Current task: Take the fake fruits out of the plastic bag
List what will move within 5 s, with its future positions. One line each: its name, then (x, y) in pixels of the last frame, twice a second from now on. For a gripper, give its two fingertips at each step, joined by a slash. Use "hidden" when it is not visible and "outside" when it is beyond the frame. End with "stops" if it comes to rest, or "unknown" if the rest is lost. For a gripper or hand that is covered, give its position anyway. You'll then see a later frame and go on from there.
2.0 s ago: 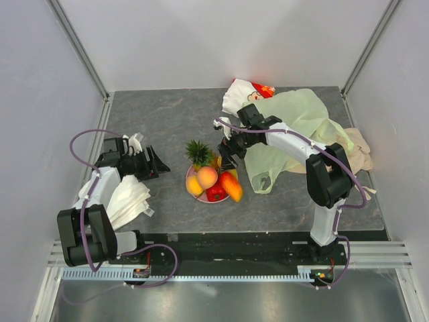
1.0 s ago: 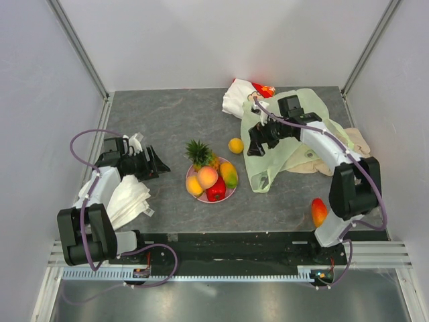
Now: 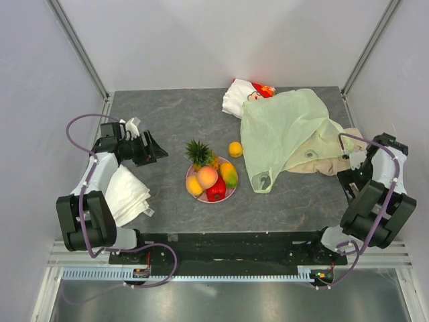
red-orange mango: hidden hidden (300, 168) (235, 163) (228, 167) (225, 170) (225, 172) stops
small yellow-orange citrus fruit: (235, 149) (233, 149) (234, 150) (235, 149) hidden hidden hidden (235, 150) (234, 147) (228, 150) (219, 158)
robot's left gripper: (156, 160)/(167, 154) (156, 161)/(167, 156) (155, 162)/(166, 157) (154, 164)/(165, 159) (152, 167)/(164, 163) stops
robot's right gripper: (349, 205)/(373, 200) (346, 225)/(362, 221) (302, 180)/(310, 170) (233, 175)/(239, 170) (223, 175)/(228, 172) (222, 180)/(232, 176) (225, 181)/(236, 176) (231, 149)/(244, 144) (231, 150)/(241, 146) (231, 144)/(238, 138) (219, 162)/(223, 154)

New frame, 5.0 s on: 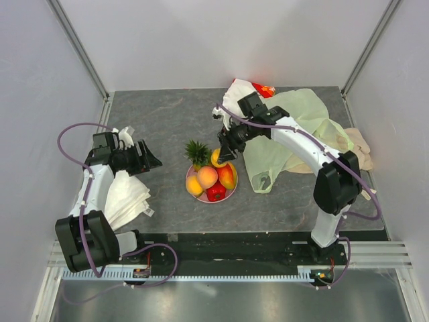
small yellow-orange citrus fruit: (219, 158) (218, 160) (216, 160) (215, 157) (221, 153) (230, 138) (210, 130) (208, 124) (212, 121) (218, 120) (225, 120)
robot's left gripper: (149, 168)/(161, 163) (148, 168)/(160, 163) (148, 169)/(160, 164) (148, 169)/(160, 164) (145, 165)/(161, 158) (140, 147)/(156, 142) (142, 153)/(158, 148) (155, 106)/(172, 104) (196, 104)/(210, 109) (205, 110)/(218, 115) (155, 99)/(172, 96)
robot's right gripper: (219, 161)/(223, 153) (217, 164)/(220, 156) (215, 167)/(221, 155) (216, 167)/(222, 154) (240, 145)/(252, 135) (252, 128)/(266, 119) (217, 137)/(227, 127) (221, 115)/(234, 109) (237, 115)/(251, 113) (236, 120)/(249, 117) (209, 117)/(222, 111)

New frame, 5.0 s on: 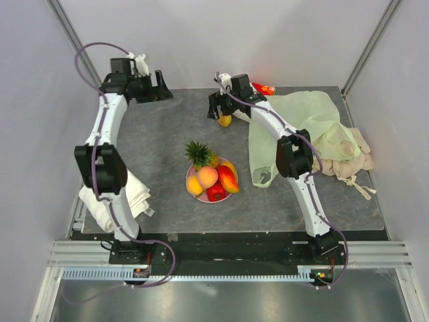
small yellow-orange citrus fruit: (225, 119) (228, 127) (227, 127) (230, 141) (226, 158) (221, 166) (219, 163) stops
robot's left gripper: (158, 99)/(174, 97) (162, 108)/(178, 106) (160, 109)/(177, 108) (160, 111)/(177, 110) (159, 116)/(176, 116) (158, 119)/(176, 119) stops
robot's right gripper: (209, 116)/(221, 110) (216, 126)/(229, 118) (222, 130)/(231, 124) (234, 126)/(241, 118) (222, 167)/(224, 157) (218, 170)/(220, 161) (216, 168)/(218, 158) stops

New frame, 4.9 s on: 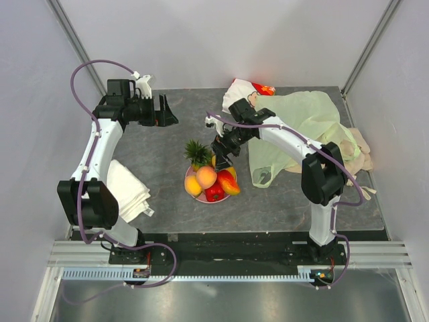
red-orange mango: (228, 182) (234, 192) (239, 202) (253, 216) (253, 217) (253, 217) (253, 217) (253, 217) (252, 212) (250, 204) (238, 175)
small yellow-orange citrus fruit: (220, 162) (223, 160) (226, 158) (226, 158) (225, 154) (216, 139) (207, 122) (198, 106) (197, 104) (198, 106) (195, 108)
robot's left gripper: (161, 120)/(177, 121) (161, 120)/(177, 121) (162, 120)/(178, 121) (162, 120)/(178, 121) (162, 120)/(178, 121) (162, 121)/(178, 122) (162, 120)/(178, 121) (162, 122)/(178, 123) (158, 126)/(175, 128) stops
robot's right gripper: (215, 170)/(220, 157) (216, 168)/(222, 156) (217, 166)/(224, 154) (217, 164)/(224, 152) (223, 161)/(230, 153) (229, 156)/(241, 147) (253, 168)/(260, 155) (275, 212)/(262, 193) (265, 219)/(248, 209) (256, 214)/(246, 209) (236, 157)/(238, 149)

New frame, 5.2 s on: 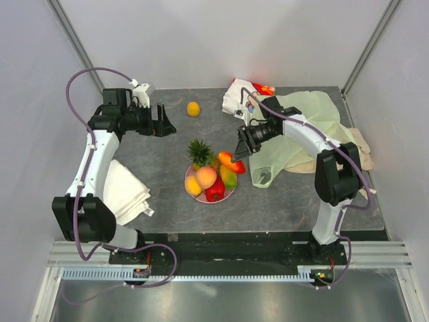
red-orange mango: (232, 162) (233, 160) (230, 165) (226, 171) (225, 176) stops
small yellow-orange citrus fruit: (193, 109) (193, 109) (193, 109) (193, 109) (193, 109) (193, 109) (193, 109) (193, 109) (196, 112) (207, 137) (214, 158)
robot's left gripper: (158, 128)/(175, 130) (156, 128)/(173, 130) (156, 132)/(173, 134) (156, 136)/(172, 138) (155, 137)/(172, 138) (155, 116)/(173, 116) (183, 98)/(200, 103) (187, 104)/(201, 108) (194, 107)/(195, 107) (188, 85)/(192, 89) (216, 166)/(217, 171)
robot's right gripper: (232, 161)/(235, 159) (233, 155)/(238, 160) (230, 160)/(236, 165) (225, 164)/(234, 169) (225, 162)/(235, 168) (232, 118)/(243, 119) (247, 124)/(258, 126) (249, 122)/(261, 124) (250, 122)/(262, 124) (255, 122)/(268, 123) (256, 126)/(270, 127)

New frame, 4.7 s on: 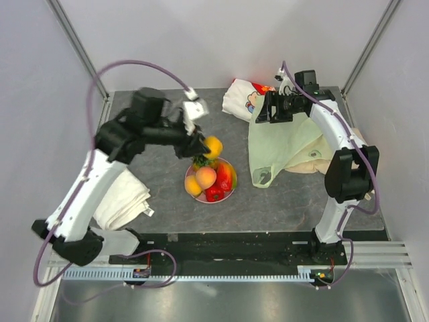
small yellow-orange citrus fruit: (212, 148) (216, 167) (218, 162) (217, 162) (217, 161) (217, 160) (218, 165) (220, 171) stops
robot's left gripper: (208, 142)/(210, 148) (217, 164)/(218, 170) (218, 158)/(219, 164) (218, 158)/(220, 164) (218, 158)/(219, 163) (218, 155)/(220, 163) (223, 156)/(225, 164) (221, 163)/(223, 174) (220, 159)/(223, 178) (221, 162)/(224, 177) (220, 155)/(223, 171)
robot's right gripper: (257, 121)/(270, 121) (252, 135)/(265, 138) (238, 150)/(251, 147) (235, 157)/(249, 157) (231, 160)/(245, 161) (230, 161)/(243, 164) stops

